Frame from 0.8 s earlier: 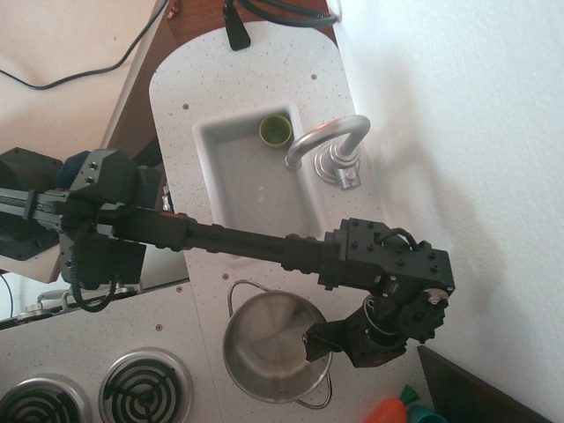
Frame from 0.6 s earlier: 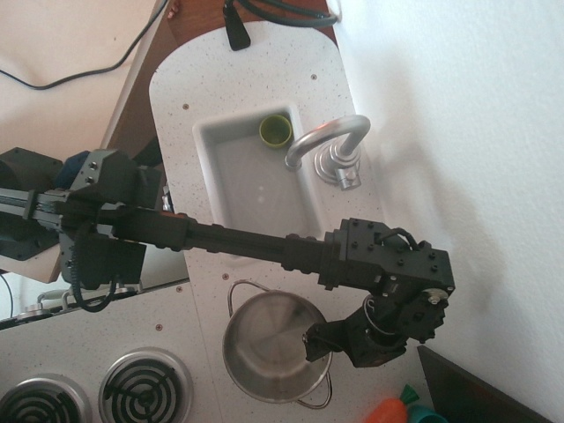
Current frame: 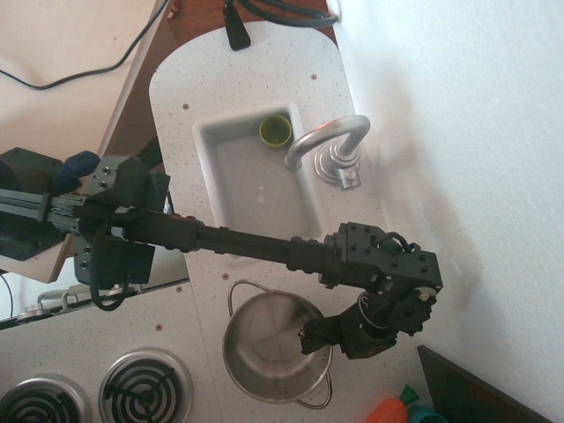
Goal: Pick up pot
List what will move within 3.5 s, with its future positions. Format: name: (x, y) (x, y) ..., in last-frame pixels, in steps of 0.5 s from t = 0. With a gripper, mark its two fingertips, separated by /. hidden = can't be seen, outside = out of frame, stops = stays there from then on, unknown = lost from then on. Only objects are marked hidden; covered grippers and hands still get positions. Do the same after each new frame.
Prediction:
steel pot: (277, 346) (276, 347) (271, 350) (271, 350) (271, 350) (271, 350) (304, 345) (303, 348)
black robot gripper: (309, 348)/(338, 346) (310, 347)/(334, 346) (307, 354)/(327, 352) (308, 355)/(327, 353) (309, 356)/(326, 355) (317, 361)/(332, 358) (368, 353)/(385, 352) (375, 362)/(393, 361)

